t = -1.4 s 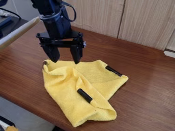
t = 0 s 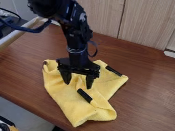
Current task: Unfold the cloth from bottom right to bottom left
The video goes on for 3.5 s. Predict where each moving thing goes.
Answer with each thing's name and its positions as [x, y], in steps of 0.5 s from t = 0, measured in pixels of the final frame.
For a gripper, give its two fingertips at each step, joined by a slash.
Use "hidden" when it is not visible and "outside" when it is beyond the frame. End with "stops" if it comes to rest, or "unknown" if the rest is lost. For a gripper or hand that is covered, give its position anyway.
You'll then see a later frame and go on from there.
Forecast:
yellow cloth: [81, 88] [81, 88] [81, 88] [78, 86] [74, 85] [71, 85] [69, 88] [66, 90]
black robot gripper: [68, 85]/[89, 89] [72, 85]/[85, 88] [76, 86]/[80, 87] [64, 81]/[67, 81] [51, 75]/[54, 76] [39, 73]/[43, 73] [30, 82]/[36, 82] [22, 92]/[30, 92]

